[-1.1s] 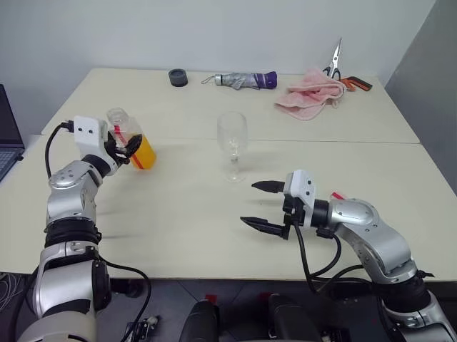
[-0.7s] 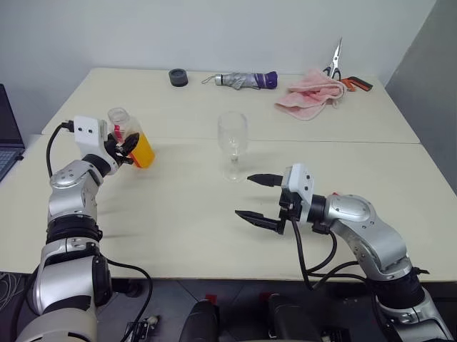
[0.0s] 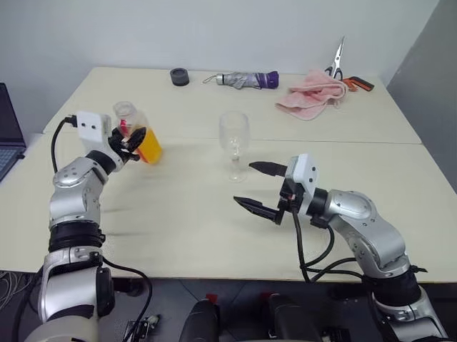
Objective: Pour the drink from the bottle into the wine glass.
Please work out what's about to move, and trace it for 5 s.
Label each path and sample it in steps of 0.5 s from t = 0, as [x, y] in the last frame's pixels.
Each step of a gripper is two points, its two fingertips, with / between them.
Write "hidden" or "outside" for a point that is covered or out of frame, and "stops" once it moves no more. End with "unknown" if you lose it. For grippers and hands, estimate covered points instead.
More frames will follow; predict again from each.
clear bottle of orange drink: [139, 134] [193, 108] [201, 101] [199, 98] [201, 88] [204, 81] [200, 80] [199, 78] [199, 73] stops
left gripper: [146, 127]/[116, 128] [204, 108]/[179, 98] [212, 110]/[191, 88] [202, 113]/[206, 87] [200, 105]/[211, 80] [202, 98]/[214, 71] [200, 96]/[211, 69] [199, 95]/[210, 68] [198, 90]/[210, 63] stops
right gripper: [248, 165]/[233, 197] [273, 139]/[249, 166] [271, 143]/[248, 169] [268, 140]/[246, 166] [268, 140]/[246, 166] [268, 140]/[246, 166] [266, 142]/[245, 168] [269, 142]/[246, 167] [270, 142]/[248, 166] [272, 140]/[249, 164] [273, 139]/[250, 162]

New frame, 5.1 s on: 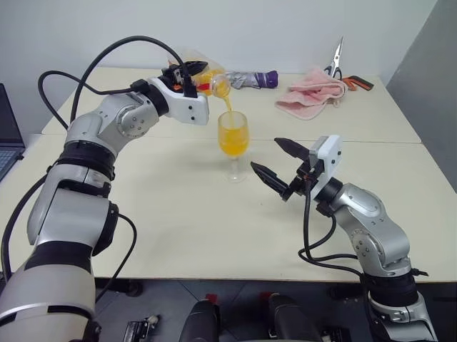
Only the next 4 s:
clear bottle of orange drink: [198, 73] [200, 73] [201, 74] [206, 78] [191, 94] [157, 123] [136, 140] [133, 142] [133, 142]
left gripper: [197, 90]/[208, 63] [199, 90]/[211, 63] [201, 91]/[212, 64] [208, 93]/[215, 66] [198, 100]/[188, 83] [165, 117]/[138, 117] [144, 133]/[114, 134] [146, 137]/[107, 137] [146, 144]/[106, 143]
right gripper: [273, 139]/[251, 162] [273, 140]/[251, 162] [273, 141]/[250, 164] [272, 143]/[249, 167] [262, 151]/[242, 177] [242, 154]/[225, 184] [232, 144]/[212, 174] [233, 138]/[212, 168] [244, 157]/[228, 187]

